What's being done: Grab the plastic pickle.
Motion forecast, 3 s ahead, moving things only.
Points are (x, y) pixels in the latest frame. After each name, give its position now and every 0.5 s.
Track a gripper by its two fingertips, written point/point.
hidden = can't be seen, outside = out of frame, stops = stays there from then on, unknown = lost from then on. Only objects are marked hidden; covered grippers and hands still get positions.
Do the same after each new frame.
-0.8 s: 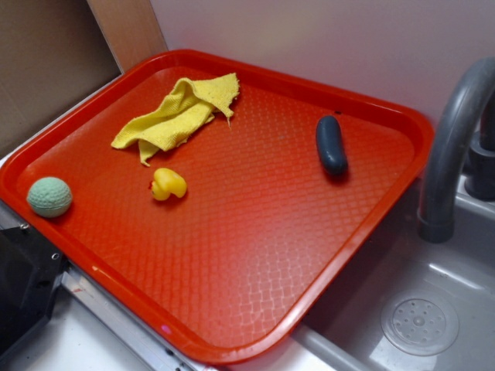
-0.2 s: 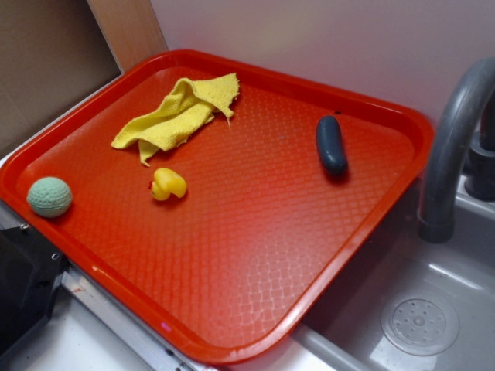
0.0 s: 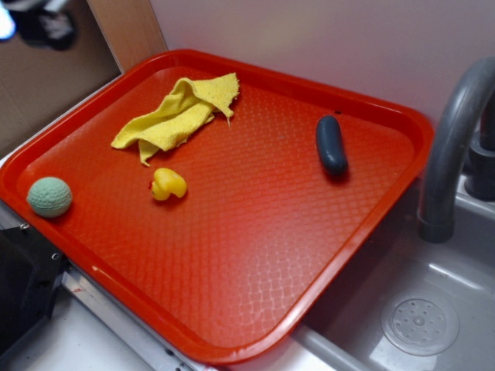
dark green plastic pickle: (331, 145) (331, 145) (331, 145) (329, 146) (328, 146) (295, 139) (168, 91)
robot's right gripper: (10, 26)/(58, 31) (140, 88)/(206, 79) (231, 109)/(296, 101) (285, 127)/(348, 122) (308, 144)/(362, 144) (290, 147)/(327, 153) (181, 78)/(214, 93)

